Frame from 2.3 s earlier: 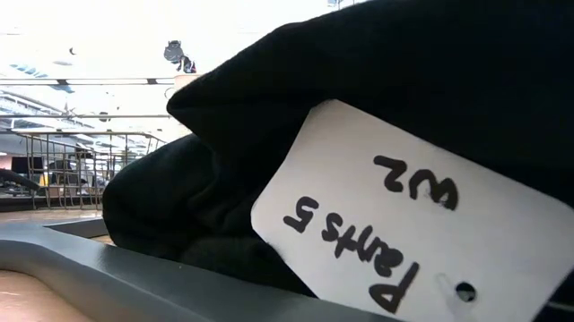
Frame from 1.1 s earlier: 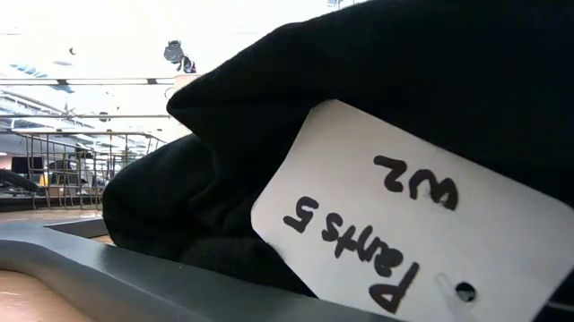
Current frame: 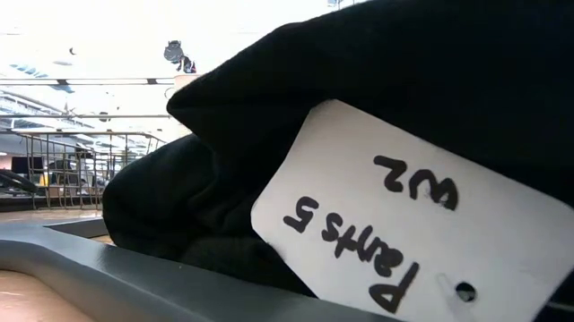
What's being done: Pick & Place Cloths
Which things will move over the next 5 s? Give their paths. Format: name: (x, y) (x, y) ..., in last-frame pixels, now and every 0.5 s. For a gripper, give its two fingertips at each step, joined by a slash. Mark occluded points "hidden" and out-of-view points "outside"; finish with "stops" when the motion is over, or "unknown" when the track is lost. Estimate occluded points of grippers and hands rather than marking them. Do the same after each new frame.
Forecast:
robot's left gripper: outside outside outside outside (244, 19)/(244, 18) (245, 44)/(245, 44) (253, 50)/(253, 48) (253, 54)/(254, 51) (254, 51)/(254, 51) (255, 50)/(255, 48) (258, 39)/(258, 37)
robot's right gripper: outside/(423, 13) outside/(423, 13) (429, 6)/(424, 20) (436, 49)/(433, 61) (451, 84)/(449, 93) (496, 124)/(499, 125) (491, 134)/(501, 132) (492, 144)/(510, 138) (503, 175)/(528, 167) (498, 200)/(526, 193) (514, 219)/(542, 210)

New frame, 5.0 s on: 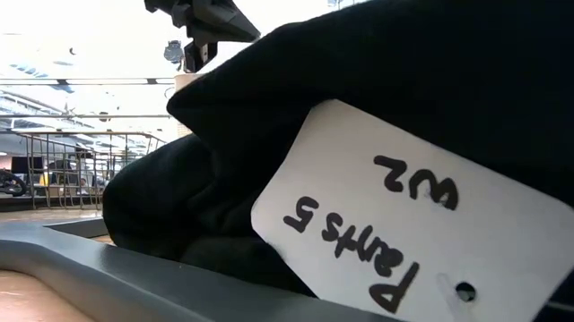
black cloth: hidden hidden hidden hidden hidden (333, 2) (283, 5) (250, 10) (243, 11) (256, 7) (284, 6)
robot's left gripper: (258, 39)/(258, 37) (256, 29)/(256, 28) (261, 17)/(261, 17) outside outside outside outside outside outside outside outside
robot's right gripper: (514, 219)/(542, 210) (525, 216)/(530, 214) (517, 164)/(517, 164) (471, 81)/(471, 81) outside outside outside outside outside outside outside

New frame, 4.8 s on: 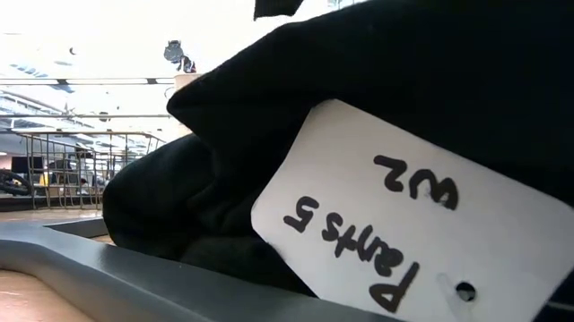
black cloth: (277, 4) (294, 7) (89, 9) (164, 20) hidden hidden hidden hidden hidden hidden hidden

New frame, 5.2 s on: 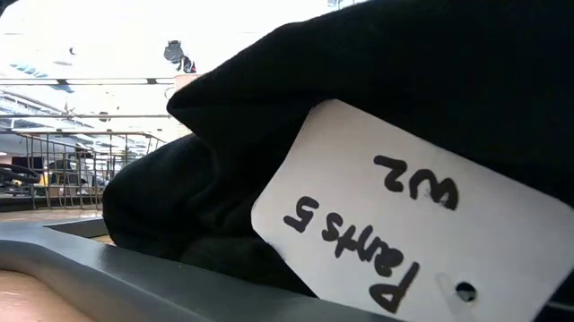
robot's right gripper: outside outside outside outside outside outside outside/(349, 1) (465, 85)/(457, 96) (511, 92)/(506, 97) (513, 92)/(512, 96) (521, 104)/(523, 106)

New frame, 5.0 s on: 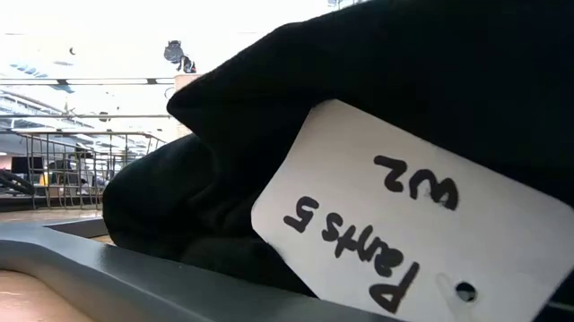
gray cloth: hidden hidden hidden hidden hidden hidden hidden hidden (342, 10) (329, 9) (259, 18)
robot's left gripper: outside (159, 4)/outside (166, 14)/outside (167, 15)/outside (175, 22)/outside (188, 43)/(186, 10) (177, 78)/(167, 47) (179, 88)/(172, 60) (189, 54)/(183, 17) (198, 7)/outside outside
robot's right gripper: (521, 104)/(523, 106) (549, 142)/(549, 139) (567, 167)/(567, 164) (541, 183)/(547, 180) (565, 220)/(572, 214) outside outside (497, 128)/(497, 128) outside outside outside

